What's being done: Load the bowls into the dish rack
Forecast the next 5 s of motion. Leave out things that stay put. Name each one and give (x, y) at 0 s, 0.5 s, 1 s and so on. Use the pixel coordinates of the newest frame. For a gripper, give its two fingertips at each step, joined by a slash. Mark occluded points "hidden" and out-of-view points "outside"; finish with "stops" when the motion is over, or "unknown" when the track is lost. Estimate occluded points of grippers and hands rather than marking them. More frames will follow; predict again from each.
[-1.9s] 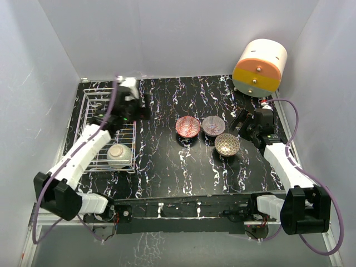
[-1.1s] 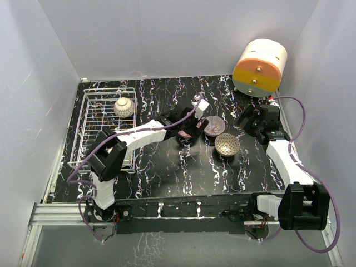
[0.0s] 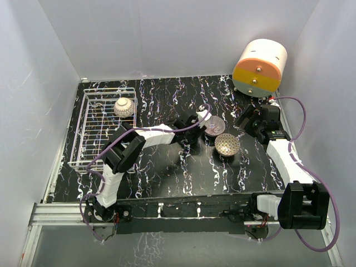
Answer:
white patterned bowl with red interior: hidden (185, 123) hidden (123, 104) (117, 115) (119, 121) (121, 121) (120, 123) (121, 123) (122, 129) (122, 132)
left gripper: (197, 128)/(195, 125) (195, 123)/(193, 121) (171, 109)/(168, 108) (135, 99)/(132, 99) (117, 104)/(114, 105) (117, 109)/(115, 111) (120, 110)/(117, 112) (120, 111)/(117, 113) (121, 111)/(118, 112) (122, 116)/(116, 122) (121, 117)/(113, 126)

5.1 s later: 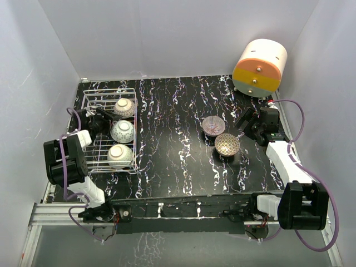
white patterned bowl with red interior: (122, 132) (122, 133) (122, 133) (122, 133) (122, 133) (121, 133) (113, 133) (110, 132) (110, 132) (105, 135) (101, 143)
left gripper: (121, 116)/(112, 127) (111, 116)/(104, 132) (111, 108)/(101, 119) (120, 108)/(105, 112) (129, 115)/(112, 117) (129, 124)/(111, 125) (124, 129)/(106, 129) (120, 123)/(102, 122) (123, 121)/(105, 119) (115, 122)/(99, 121) (107, 129)/(91, 127)
right gripper: (235, 126)/(245, 133) (235, 126)/(245, 133) (235, 126)/(245, 133) (235, 126)/(245, 133) (235, 126)/(245, 133) (235, 126)/(245, 133) (235, 126)/(245, 133) (234, 127)/(244, 134) (233, 129)/(243, 136) (230, 133)/(240, 140) (223, 138)/(234, 144)

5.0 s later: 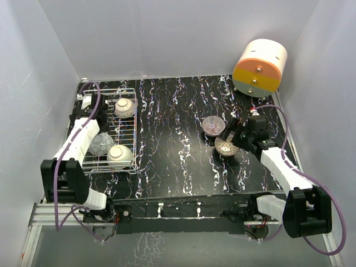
white patterned bowl with red interior: (101, 144) (101, 144) (101, 144) (98, 147) (96, 151) (96, 151) (95, 153) (94, 156) (93, 159) stops
left gripper: (106, 130)/(90, 128) (107, 126)/(90, 125) (112, 127)/(96, 126) (109, 133)/(93, 132) (106, 139)/(89, 137) (108, 130)/(91, 129) (109, 138)/(92, 135) (109, 142)/(92, 139) (118, 129)/(102, 127) (155, 108)/(141, 104) (211, 113)/(195, 107)
right gripper: (222, 139)/(234, 144) (222, 141)/(234, 146) (223, 140)/(235, 146) (223, 143)/(234, 148) (220, 145)/(232, 150) (220, 145)/(232, 150) (220, 145)/(232, 149) (221, 145)/(233, 149) (221, 144)/(233, 148) (228, 138)/(239, 144) (243, 125)/(253, 133)

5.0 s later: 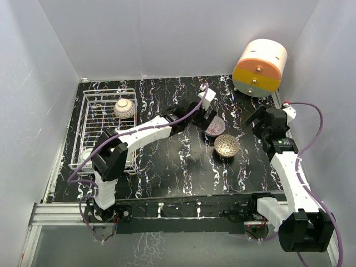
purple striped bowl: (214, 126) (214, 126) (214, 126) (207, 126) (200, 126) (193, 126) (161, 117) (129, 108) (123, 113) (126, 122) (122, 123)
left gripper: (215, 113)/(198, 107) (230, 120)/(215, 116) (229, 123)/(217, 118) (220, 124)/(211, 120) (212, 124)/(206, 121) (203, 125)/(200, 122) (169, 113)/(166, 112) (133, 101)/(130, 101) (125, 104)/(122, 105) (124, 112)/(121, 114) (119, 113)/(116, 115)
right gripper: (244, 125)/(254, 132) (250, 122)/(259, 132) (250, 122)/(259, 132) (250, 123)/(259, 133) (250, 123)/(259, 133) (250, 123)/(259, 133) (248, 126)/(257, 135) (245, 128)/(255, 136) (244, 130)/(253, 138) stops

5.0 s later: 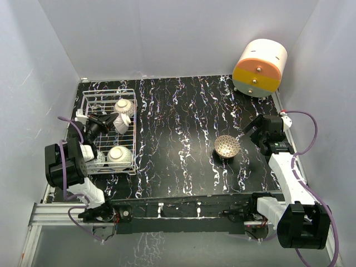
purple striped bowl: (122, 123) (117, 123) (119, 123) (124, 122) (124, 124) (122, 132) stops
left gripper: (118, 113)/(116, 115) (115, 113)/(112, 115) (115, 113)/(112, 115) (119, 113)/(117, 116) (117, 115)/(114, 122) (111, 122)/(106, 134) (106, 118)/(98, 135) (129, 107)/(119, 118) (175, 106)/(162, 104) (198, 129)/(172, 113) (176, 123)/(151, 110)

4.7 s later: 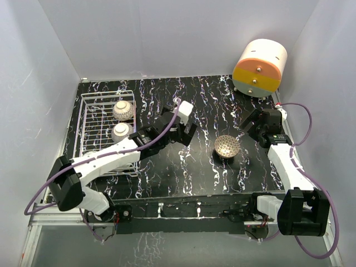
purple striped bowl: (122, 133) (122, 133) (122, 133) (120, 131) (109, 130) (100, 128) (98, 126) (98, 125) stops
left gripper: (195, 126)/(167, 108) (159, 120)/(137, 112) (130, 117)/(113, 117) (127, 123)/(110, 123) (118, 124)/(101, 124) (110, 124)/(93, 124) (109, 116)/(91, 118) (110, 110)/(92, 114) (106, 106)/(91, 115) (107, 117)/(93, 128) (106, 118)/(92, 128)
right gripper: (240, 127)/(250, 135) (238, 130)/(248, 137) (237, 132)/(247, 139) (236, 133)/(246, 139) (235, 133)/(245, 139) (234, 134)/(245, 140) stops

